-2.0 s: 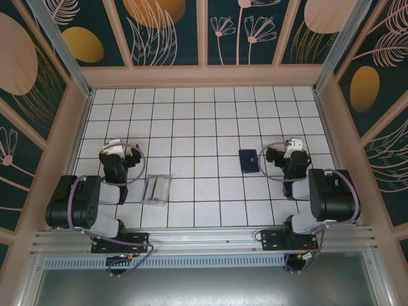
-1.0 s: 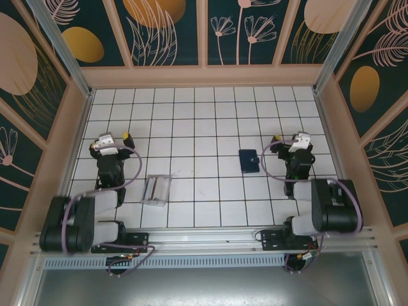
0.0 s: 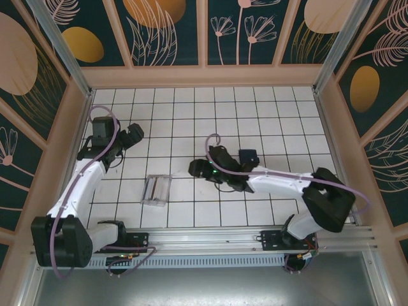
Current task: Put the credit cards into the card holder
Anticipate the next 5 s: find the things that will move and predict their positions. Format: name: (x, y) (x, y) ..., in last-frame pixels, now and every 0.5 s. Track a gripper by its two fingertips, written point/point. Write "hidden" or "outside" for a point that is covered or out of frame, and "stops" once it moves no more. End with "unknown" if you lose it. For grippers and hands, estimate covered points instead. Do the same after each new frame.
clear plastic card stand: (157, 190) (158, 190) (158, 191) (165, 179) (204, 139) (226, 126) stops
dark blue card holder: (249, 161) (249, 161) (249, 161) (249, 161) (249, 161) (249, 161) (249, 161) (242, 161) (221, 162) (206, 163) (199, 165)
gold credit card with black stripe: (157, 189) (158, 189) (158, 189) (166, 178) (204, 138) (226, 124) stops
robot's left gripper: (119, 143)/(138, 131) (118, 145)/(138, 133) (118, 149)/(138, 137) (119, 148)/(138, 136) (122, 147)/(142, 137) (127, 148)/(146, 138) (132, 150)/(150, 140) (141, 151)/(157, 141) (173, 164)/(186, 157) (188, 166)/(196, 160) (193, 160)/(193, 160)
robot's right gripper: (192, 168)/(206, 171) (174, 170)/(185, 173) (170, 184)/(174, 185) (180, 173)/(180, 173) (217, 134)/(217, 134) (241, 122)/(250, 128) (247, 150)/(264, 156) (235, 162)/(248, 163) (222, 164)/(229, 165) (208, 163)/(214, 165) (201, 165)/(209, 168)

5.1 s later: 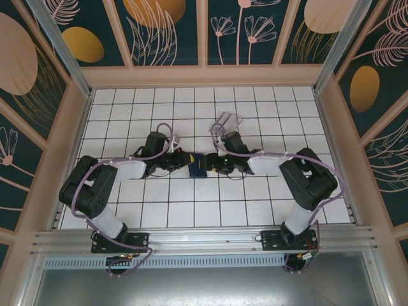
robot's left gripper: (192, 160)/(193, 160) (191, 162)/(192, 161) (191, 162)/(192, 162) (191, 163)/(192, 162) (186, 167)/(195, 161) (186, 166)/(197, 161) (189, 163)/(195, 161) stops
robot's right gripper: (200, 166)/(210, 168) (196, 163)/(204, 162) (197, 166)/(204, 166) (204, 165)/(206, 165) (214, 165)/(214, 165) (202, 159)/(203, 159) (204, 158)/(204, 158) (217, 158)/(217, 158) (220, 156)/(226, 156) (194, 164)/(209, 164) (191, 172)/(208, 173)

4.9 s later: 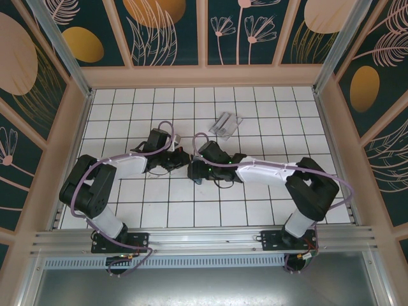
robot's right gripper: (192, 172)/(209, 172) (199, 169)/(215, 172) (205, 163)/(220, 166) (189, 161)/(198, 162) (189, 167)/(201, 170) (193, 169)/(204, 172) (193, 169)/(206, 172) (190, 171)/(203, 174) (193, 171)/(204, 173) (199, 170)/(208, 172) (200, 170)/(208, 172)

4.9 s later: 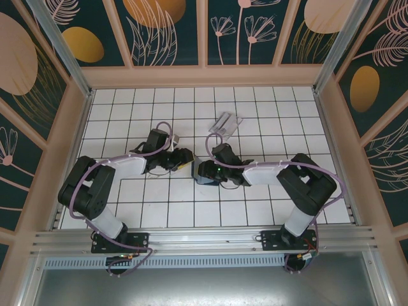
robot's right gripper: (200, 171)/(208, 173) (198, 169)/(208, 171) (199, 170)/(209, 172) (198, 170)/(211, 172) (218, 148)/(232, 151) (226, 120)/(240, 125) (225, 112)/(236, 120) (223, 115)/(233, 123) (221, 115)/(230, 123) (220, 116)/(226, 121) (221, 115)/(226, 120)

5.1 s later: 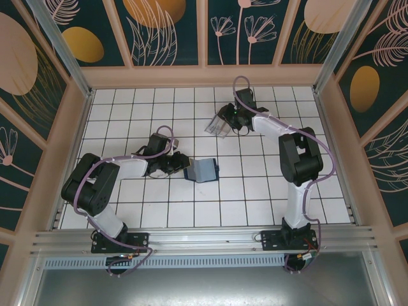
gold credit card with black stripe: (222, 123) (222, 123) (221, 122) (221, 121) (226, 119) (214, 136) (204, 162) (201, 170) stops
robot's left gripper: (187, 165)/(190, 164) (187, 165)/(190, 164) (187, 165)/(190, 164) (187, 165)/(190, 164) (188, 165)/(190, 164) (187, 166)/(190, 165) (185, 167)/(189, 165) (182, 166)/(186, 164) (178, 165)/(183, 163) (178, 168)/(178, 167) (177, 164)/(177, 164)
robot's right gripper: (221, 115)/(226, 120) (220, 115)/(227, 122) (219, 117)/(223, 120) (222, 119)/(222, 119) (225, 118)/(225, 118) (220, 130)/(220, 130) (207, 164)/(208, 165) (207, 166)/(207, 167) (206, 169)/(206, 169) (204, 169)/(205, 169) (205, 165)/(206, 166)

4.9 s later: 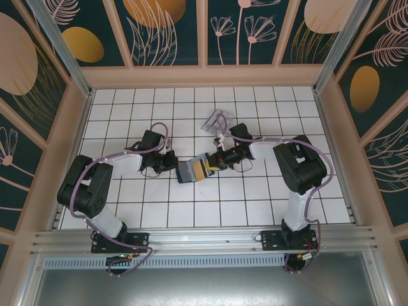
gold credit card with black stripe: (201, 169) (199, 168) (197, 166) (195, 165) (193, 166) (193, 166) (195, 165) (191, 168) (193, 167) stops
robot's right gripper: (206, 167)/(206, 167) (203, 165)/(203, 165) (202, 163)/(202, 163) (200, 163)/(201, 163) (199, 163)/(200, 163) (199, 164)/(199, 164) (200, 163)/(200, 163) (197, 167)/(197, 167) (198, 167)/(198, 167) stops

